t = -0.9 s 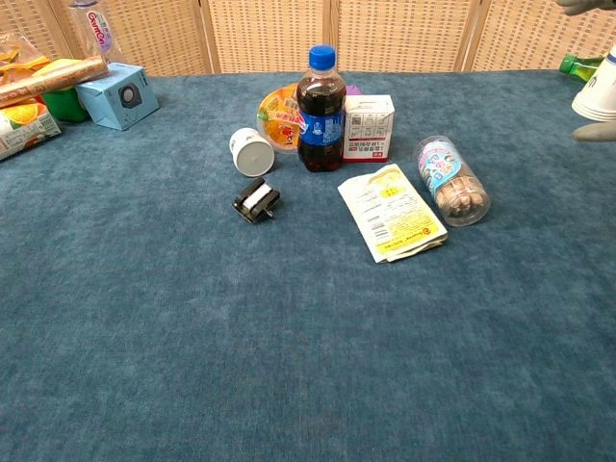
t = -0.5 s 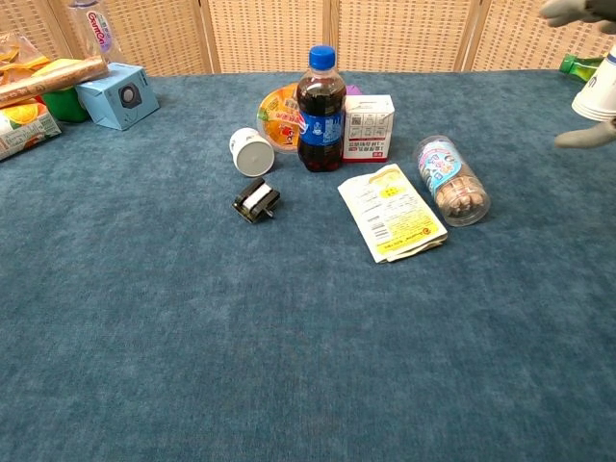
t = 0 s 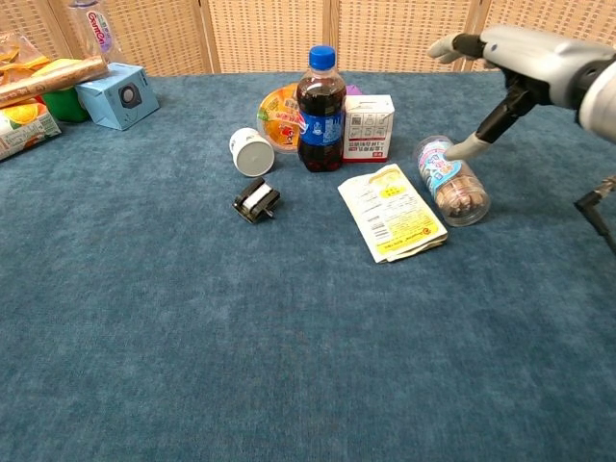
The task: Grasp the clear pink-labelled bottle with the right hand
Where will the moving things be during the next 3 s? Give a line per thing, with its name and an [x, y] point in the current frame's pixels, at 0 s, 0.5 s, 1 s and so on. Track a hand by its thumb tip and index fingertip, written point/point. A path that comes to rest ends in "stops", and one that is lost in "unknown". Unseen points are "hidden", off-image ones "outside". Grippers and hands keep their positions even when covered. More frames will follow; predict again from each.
clear pink-labelled bottle: [451, 180] [451, 180] [455, 180] [459, 180] [461, 179] [466, 164] [474, 133]
right robot hand: [446, 155]/[428, 52] [431, 176]/[420, 84] [444, 192]/[437, 103] [453, 202]/[447, 117] [448, 200]/[443, 129] [448, 179]/[447, 130] [455, 148]/[455, 95]

